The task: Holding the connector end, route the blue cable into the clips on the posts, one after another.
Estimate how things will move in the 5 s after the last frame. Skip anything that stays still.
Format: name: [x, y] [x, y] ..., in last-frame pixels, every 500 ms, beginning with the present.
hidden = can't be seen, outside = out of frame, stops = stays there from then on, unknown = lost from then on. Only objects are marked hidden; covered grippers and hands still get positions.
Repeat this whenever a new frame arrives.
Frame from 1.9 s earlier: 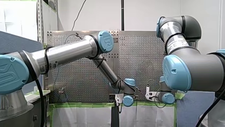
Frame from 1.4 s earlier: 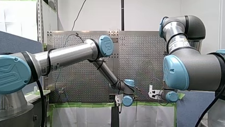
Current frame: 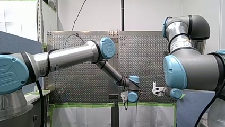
robot's left gripper: [137, 92] [136, 93] [136, 91] [134, 95] [136, 93] [133, 90] [132, 90] [130, 89] [132, 88] [132, 91] [133, 96]
robot's right gripper: [158, 91] [158, 90] [158, 88] [158, 87] stops

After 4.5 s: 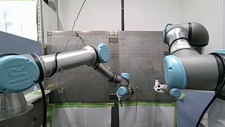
robot's left gripper: [132, 91] [133, 96] [136, 94] [139, 94] [139, 92] [139, 92] [139, 92] [135, 83] [122, 79] [120, 76] [118, 72]

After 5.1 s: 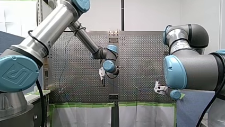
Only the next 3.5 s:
robot's left gripper: [117, 71] [115, 66] [111, 63] [106, 61] [103, 57] stops
robot's right gripper: [159, 88] [159, 88] [160, 88] [161, 87] [161, 81] stops

